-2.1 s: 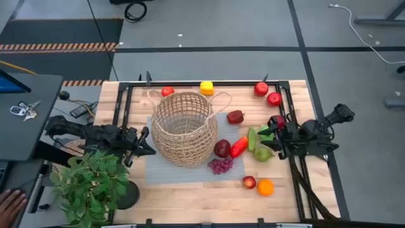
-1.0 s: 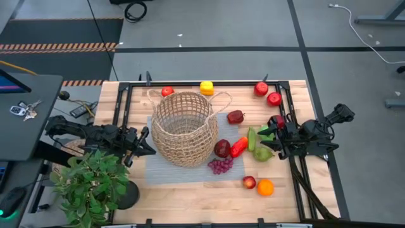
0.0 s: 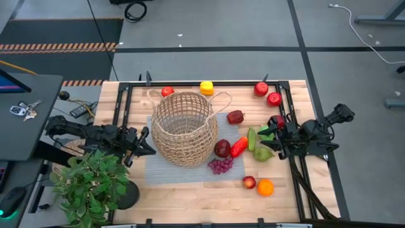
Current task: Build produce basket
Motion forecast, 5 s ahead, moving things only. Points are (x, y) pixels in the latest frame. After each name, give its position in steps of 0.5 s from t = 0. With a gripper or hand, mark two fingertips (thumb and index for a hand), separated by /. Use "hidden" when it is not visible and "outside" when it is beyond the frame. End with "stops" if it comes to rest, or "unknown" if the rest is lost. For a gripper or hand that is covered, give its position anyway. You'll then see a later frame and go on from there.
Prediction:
robot's left gripper: (156, 153)/(156, 154) (155, 153)/(154, 154) (149, 145)/(148, 146) (150, 114)/(150, 114) (161, 83)/(161, 83) (168, 66)/(168, 66) (173, 61)/(173, 61) (174, 73)/(174, 73) (169, 78)/(169, 78) (161, 83)/(162, 84) (160, 83)/(163, 86)

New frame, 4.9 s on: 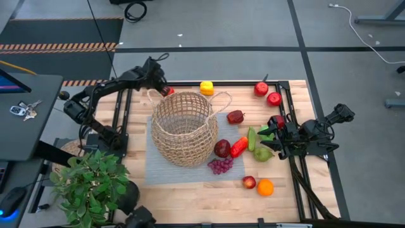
red tomato: (168, 92) (168, 92) (168, 92) (169, 93) (171, 92) (174, 89) (177, 92) stops
human hand: outside (136, 222)/(126, 212) (140, 224)/(132, 210) (146, 222)/(138, 207) (150, 218)/(142, 205) (152, 216)/(143, 203) (151, 215)/(142, 201) (155, 216)/(147, 203) (158, 217)/(150, 205) stops
robot's left gripper: (161, 85)/(164, 87) (159, 80)/(163, 87) (163, 82)/(164, 94) (168, 87)/(170, 101) (169, 86)/(172, 100) (168, 90)/(170, 103) (167, 85)/(170, 98) (174, 83)/(177, 97) (177, 88)/(180, 101) stops

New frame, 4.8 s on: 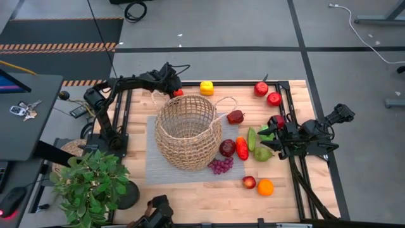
red tomato: (177, 92) (177, 92) (177, 91) (175, 79) (174, 62) (180, 73) (187, 89) (187, 84) (187, 85) (187, 88) (187, 93)
human hand: (158, 217)/(151, 205) (158, 217)/(151, 206) (157, 217)/(150, 206) (151, 221)/(143, 208) outside outside outside outside outside outside outside
robot's left gripper: (177, 88)/(180, 101) (177, 89)/(180, 99) (177, 87)/(180, 97) (175, 73)/(179, 83) (171, 54)/(177, 64) (179, 68)/(180, 81) (186, 82)/(186, 97) (185, 85)/(186, 89) (186, 85)/(186, 91) (186, 80)/(186, 97) (187, 90)/(186, 88)

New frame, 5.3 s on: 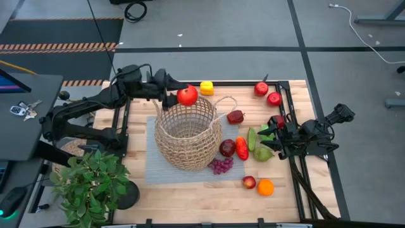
red tomato: (187, 95) (187, 92) (202, 123) (200, 150) (193, 155) stops
human hand: outside outside outside outside outside outside outside outside outside (196, 206)/(188, 189) (204, 213)/(196, 197)
robot's left gripper: (187, 97)/(187, 85) (187, 100)/(187, 82) (187, 100)/(187, 82) (187, 98)/(187, 81) (186, 89)/(187, 98) (187, 87)/(187, 101) (189, 79)/(194, 91) (196, 61)/(202, 71) (199, 65)/(205, 73) (203, 64)/(206, 74) (210, 78)/(211, 89)

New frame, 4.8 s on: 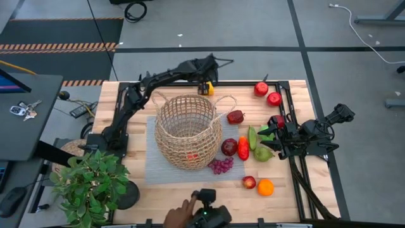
yellow bell pepper: (207, 88) (207, 88) (207, 88) (205, 89) (204, 92) (203, 94) (203, 95) (203, 95) (204, 95) (209, 94) (216, 96)
human hand: (203, 212)/(195, 196) (205, 215)/(199, 200) (204, 214)/(197, 199) (202, 216)/(194, 202) (202, 218)/(194, 204) (202, 219)/(195, 204) (203, 219)/(196, 204) (204, 219)/(197, 205) (204, 220)/(198, 206) (209, 223)/(204, 210) outside
robot's left gripper: (207, 74)/(207, 85) (212, 81)/(214, 93) (210, 83)/(211, 95) (207, 87)/(208, 98) (206, 93)/(206, 103) (206, 90)/(206, 100) (207, 89)/(208, 101) (207, 90)/(207, 100) (208, 89)/(207, 98) (214, 87)/(213, 96) (215, 84)/(214, 93)

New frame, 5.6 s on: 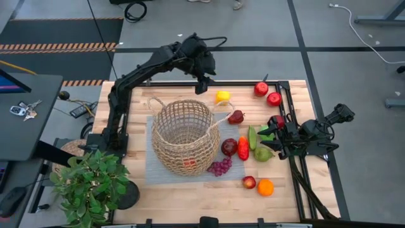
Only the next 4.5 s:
robot's left gripper: (214, 76)/(215, 84) (213, 71)/(214, 78) (209, 74)/(209, 79) (194, 73)/(194, 79) (169, 71)/(170, 77) (156, 79)/(158, 85) (144, 87)/(146, 92) (143, 97)/(144, 102) (149, 108)/(149, 113) (152, 122)/(152, 128)

